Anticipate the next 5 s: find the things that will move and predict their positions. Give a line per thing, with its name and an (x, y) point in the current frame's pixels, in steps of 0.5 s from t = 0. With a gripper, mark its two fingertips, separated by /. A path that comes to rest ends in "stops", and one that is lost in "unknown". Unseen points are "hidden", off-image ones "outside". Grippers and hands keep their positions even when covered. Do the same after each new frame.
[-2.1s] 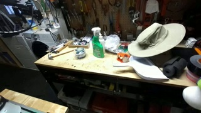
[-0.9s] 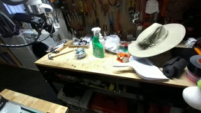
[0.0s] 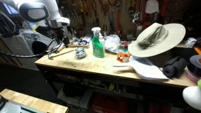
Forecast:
gripper: (67, 48)/(60, 44) (69, 49)/(62, 45) (74, 52)/(71, 47) (77, 52)/(75, 48) (79, 52)/(77, 48) (80, 52)/(78, 47) (80, 52)/(79, 49) (80, 52)/(79, 49) (80, 52)/(80, 50) (81, 52)/(80, 50) (81, 52)/(81, 51)

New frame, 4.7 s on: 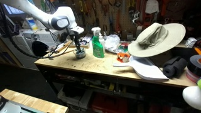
small clear and teal object: (80, 51) (81, 51) (81, 51) (81, 49) (80, 46) (74, 43) (68, 44) (67, 48) (68, 52) (72, 52) (74, 51)
gripper: (81, 52)/(80, 51) (81, 51)/(81, 51) (82, 50)/(82, 49) (81, 47)/(81, 46) (80, 45)/(79, 44) (75, 41)/(75, 40) (70, 42)/(69, 41) (67, 46)/(66, 45) (68, 50)/(68, 49) (73, 50)/(72, 49) (76, 49)/(75, 48)

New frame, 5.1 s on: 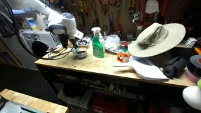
gripper: (76, 49)/(75, 48) (76, 50)/(75, 47) (78, 50)/(75, 44) (81, 48)/(77, 42) (83, 50)/(80, 46) (82, 50)/(79, 48) (82, 52)/(79, 50) (81, 53)/(79, 51) (80, 53)/(78, 52) (81, 54)/(78, 52) (82, 54)/(79, 53)

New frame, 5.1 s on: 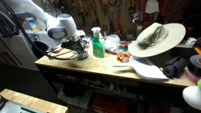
round grey metal tin: (83, 55) (84, 55) (84, 55) (85, 54) (84, 50) (78, 48) (73, 47) (70, 48) (69, 46) (66, 48) (65, 51)
gripper: (83, 54)/(79, 53) (81, 53)/(79, 53) (81, 53)/(80, 53) (82, 50)/(81, 50) (81, 47)/(81, 46) (77, 44)/(76, 44) (72, 43)/(72, 43) (68, 43)/(68, 43) (68, 43)/(68, 43) (64, 45)/(64, 45) (63, 48)/(63, 48)

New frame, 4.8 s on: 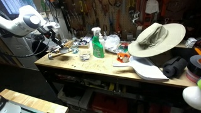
round grey metal tin: (64, 51) (65, 52) (66, 54) (67, 56) (68, 55) (70, 54) stops
gripper: (63, 47)/(63, 47) (63, 48)/(63, 48) (65, 51)/(65, 51) (66, 52)/(66, 51) (68, 51)/(68, 51) (70, 50)/(69, 50) (69, 50)/(69, 50) (69, 45)/(65, 43) (67, 49)/(61, 47) (69, 49)/(62, 48) (69, 40)/(61, 39)

